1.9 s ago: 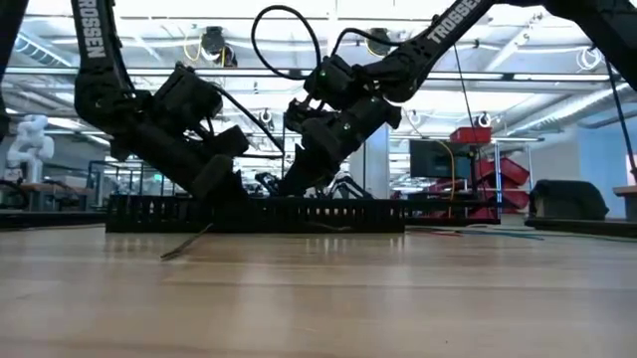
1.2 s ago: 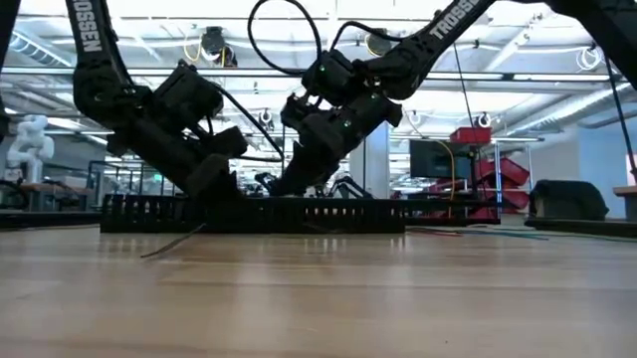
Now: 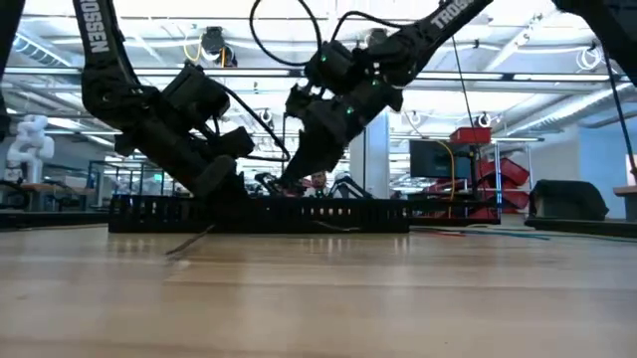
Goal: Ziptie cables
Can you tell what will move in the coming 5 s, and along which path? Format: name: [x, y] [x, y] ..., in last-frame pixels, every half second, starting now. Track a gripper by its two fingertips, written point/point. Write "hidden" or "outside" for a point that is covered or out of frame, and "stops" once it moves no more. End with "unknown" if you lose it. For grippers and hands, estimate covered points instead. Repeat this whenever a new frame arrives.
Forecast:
black slotted cable duct: [259, 215] [261, 215] [261, 215] [261, 215] [258, 215] [246, 215] [235, 215] [232, 215] [235, 215] [242, 215] [245, 216]
black zip tie: [196, 238] [199, 238] [200, 238] [201, 238] [187, 240] [172, 242] [149, 243] [139, 242] [121, 241] [99, 240] [92, 240]
black zip tie: [333, 227] [336, 226] [337, 226] [337, 227] [332, 228] [322, 230] [310, 230] [305, 229] [285, 229] [261, 228] [254, 228]
left gripper: [251, 223]/[257, 217] [253, 223]/[258, 217] [254, 223]/[259, 217] [254, 223]/[259, 217] [249, 218]/[255, 212] [239, 207]/[246, 203] [226, 207]/[234, 203] [228, 193]/[234, 190] [201, 203]/[209, 200] [190, 173]/[197, 170] [189, 179]/[195, 175]
right gripper: [276, 184]/[283, 187] [256, 190]/[263, 193] [253, 193]/[260, 197] [261, 196]/[268, 199] [262, 196]/[269, 199] [257, 195]/[264, 198] [259, 194]/[266, 197] [258, 194]/[265, 197] [256, 195]/[264, 198] [260, 195]/[268, 198] [265, 193]/[273, 196]

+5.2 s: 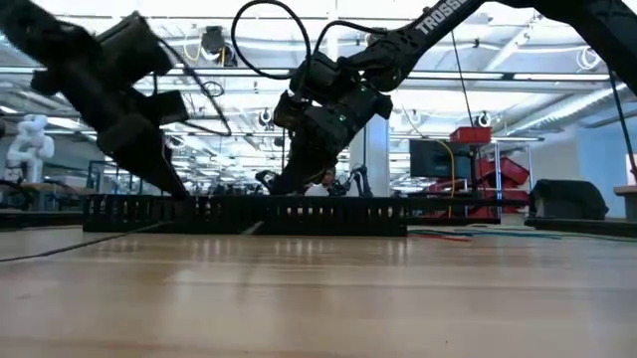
black slotted cable duct: [245, 216] [241, 216] [240, 215] [241, 215] [239, 215] [237, 212] [258, 209] [294, 216] [291, 216] stops
black zip tie: [92, 240] [95, 241] [94, 242] [91, 242] [100, 242] [143, 235] [166, 222] [196, 251] [202, 251] [206, 250] [210, 249]
black zip tie: [254, 228] [261, 229] [264, 229] [266, 229] [283, 226] [341, 208] [343, 201] [389, 217] [367, 227] [360, 230] [367, 229]
bundle of colored wires: [337, 226] [337, 226] [338, 226] [339, 226] [340, 225] [340, 223] [357, 222] [384, 226] [380, 226] [375, 226] [375, 226]
left gripper: [183, 201]/[190, 197] [195, 207]/[206, 199] [192, 212]/[208, 204] [185, 218]/[207, 209] [182, 222]/[208, 213] [197, 218]/[217, 212] [218, 211]/[231, 205] [253, 224]/[263, 216] [250, 223]/[259, 215] stops
right gripper: [266, 191]/[274, 195] [267, 193]/[275, 196] [262, 193]/[270, 196] [255, 193]/[264, 196] [249, 193]/[258, 196] [248, 186]/[258, 190] [259, 165]/[270, 172] [260, 171]/[269, 176] [289, 165]/[296, 170] [319, 145]/[326, 150] [309, 157]/[322, 166]

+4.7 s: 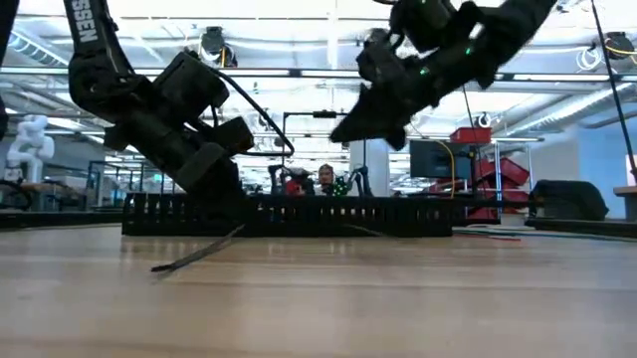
black zip tie: [207, 250] [212, 248] [224, 247] [239, 246] [253, 246] [256, 246] [259, 247] [261, 244] [258, 226] [266, 200] [280, 178]
black zip tie: [366, 230] [368, 229] [375, 228] [384, 228] [393, 228] [396, 228] [398, 228] [402, 227] [409, 226] [416, 226] [420, 226]
left gripper: [247, 223]/[257, 215] [248, 223]/[258, 215] [254, 220]/[264, 212] [260, 216]/[270, 209] [267, 212]/[276, 206] [253, 216]/[263, 209] [239, 220]/[249, 213] [228, 223]/[240, 216] stops
right gripper: [329, 137]/[336, 142] [295, 170]/[313, 181] [285, 181]/[302, 191] [282, 186]/[294, 193] [279, 192]/[287, 196] [279, 192]/[287, 196] [279, 192]/[287, 196] [278, 192]/[286, 196] [275, 192]/[283, 196] [265, 192]/[274, 196] [257, 184]/[268, 190]

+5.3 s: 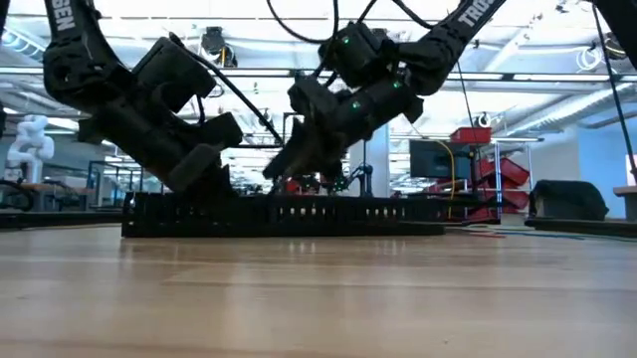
black slotted cable duct: [283, 216] [283, 216] [283, 216] [283, 216] [283, 216] [284, 216] [284, 216] [285, 216] [290, 216] [300, 216] [306, 211]
black zip tie: [421, 226] [421, 226] [421, 226] [419, 225] [418, 225] [418, 226] [417, 227] [414, 230] [410, 234] [400, 234] [406, 227]
bundle of colored wires: [365, 225] [365, 225] [365, 225] [365, 225] [366, 225] [367, 225] [367, 225] [369, 225] [375, 225] [384, 226] [389, 218]
right gripper: [263, 173]/[272, 179] [244, 182]/[271, 190] [248, 175]/[280, 184] [260, 186]/[269, 190] [260, 175]/[269, 180] [274, 176]/[282, 180] [278, 190]/[287, 194] [262, 191]/[271, 195] [245, 188]/[255, 194] [233, 185]/[243, 192] [243, 144]/[249, 150]

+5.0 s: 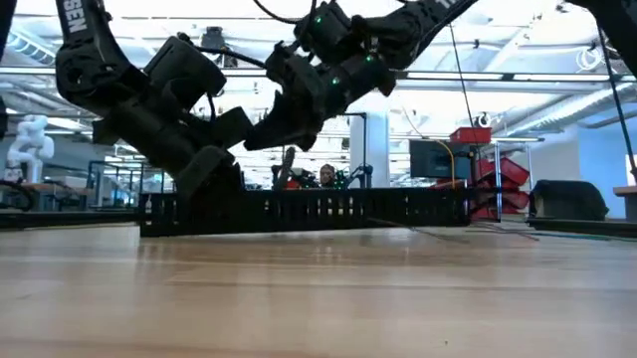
black slotted cable duct: [306, 211] [312, 214] [316, 216] stops
black zip tie: [284, 179] [282, 173] [285, 189] [294, 238] [302, 250] [311, 251] [321, 252] [321, 253] [316, 255] stops
black zip tie: [406, 227] [416, 227] [425, 228] [432, 229] [437, 230] stops
bundle of colored wires: [389, 218] [397, 223] stops
left gripper: [243, 222]/[256, 214] [252, 202]/[260, 191] [242, 198]/[251, 184] [204, 215]/[223, 202] [194, 225]/[215, 212] stops
right gripper: [243, 144]/[249, 150] [247, 144]/[253, 150] [248, 141]/[254, 147] [242, 136]/[248, 142] [245, 174]/[252, 180] [234, 186]/[242, 191] [219, 189]/[228, 193] [227, 149]/[234, 155] [287, 172]/[296, 177] [328, 176]/[336, 180] [316, 170]/[323, 174]

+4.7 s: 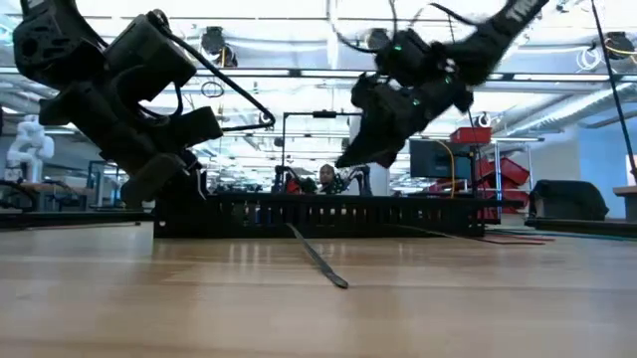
black slotted cable duct: [318, 216] [316, 216] [314, 216] [312, 216] [310, 216] [320, 216] [328, 217] [328, 217] [324, 217] [329, 217] [332, 217]
black zip tie: [314, 254] [317, 252] [321, 251] [322, 249] [316, 251] [256, 250] [219, 253] [219, 253] [242, 261] [231, 257] [223, 255]
black zip tie: [438, 233] [439, 232] [440, 231] [442, 229] [440, 230] [436, 232] [402, 233] [389, 233] [410, 233] [403, 233] [400, 234]
bundle of colored wires: [400, 226] [397, 226] [393, 226] [390, 226] [390, 226] [406, 227] [419, 228] stops
left gripper: [195, 227]/[216, 214] [199, 226]/[219, 214] [203, 226]/[222, 214] [207, 226]/[225, 214] [230, 224]/[244, 211] [221, 207]/[230, 200] [186, 176]/[194, 169] [181, 201]/[189, 196] [178, 197]/[178, 177] [174, 205]/[177, 192] [167, 213]/[181, 201]
right gripper: [334, 164]/[341, 168] [304, 173]/[311, 178] [273, 183]/[281, 187] [248, 190]/[257, 195] [244, 190]/[253, 195] [244, 190]/[253, 195] [244, 190]/[253, 195] [243, 189]/[252, 194] [239, 187]/[248, 192] [243, 182]/[279, 192] [246, 167]/[303, 188]

